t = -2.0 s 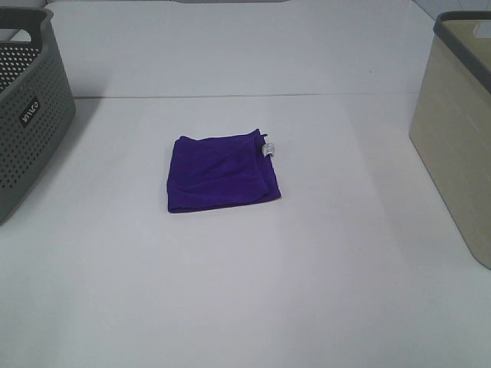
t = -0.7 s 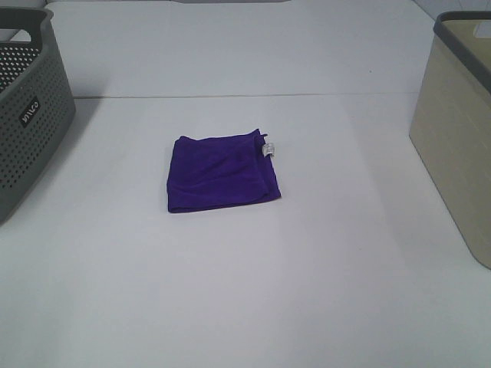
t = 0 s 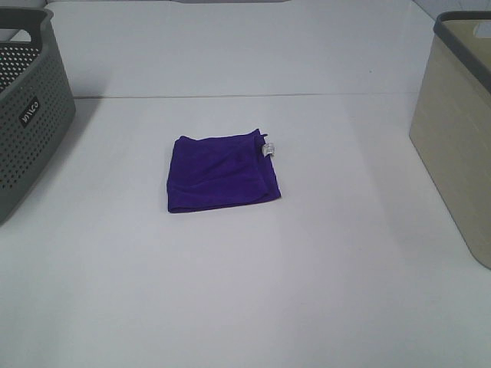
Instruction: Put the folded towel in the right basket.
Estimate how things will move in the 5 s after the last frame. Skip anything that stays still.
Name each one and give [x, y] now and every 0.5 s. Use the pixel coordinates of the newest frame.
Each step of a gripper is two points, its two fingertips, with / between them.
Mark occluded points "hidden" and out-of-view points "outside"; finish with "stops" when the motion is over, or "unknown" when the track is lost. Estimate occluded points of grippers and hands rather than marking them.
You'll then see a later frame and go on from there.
folded purple towel: [222, 172] [222, 172] [222, 172] [222, 172] [222, 172] [222, 172] [222, 172] [222, 172] [222, 172] [208, 174] [177, 180]
black robot gripper: outside outside outside outside outside [407, 82]/[484, 116] [334, 100]/[402, 125] [261, 125]/[314, 147] [249, 141]/[296, 165] [234, 153]/[265, 173] [208, 170]/[209, 180]

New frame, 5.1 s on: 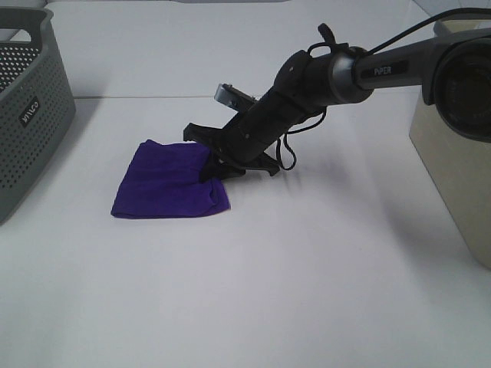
folded purple towel: [173, 181] [173, 191] [236, 71] [279, 5] hidden hidden hidden hidden hidden hidden hidden
black robot gripper: [205, 173]/[202, 181] [208, 182]/[205, 190] [220, 44]/[221, 51] outside outside outside outside [392, 9]/[453, 0] outside outside outside

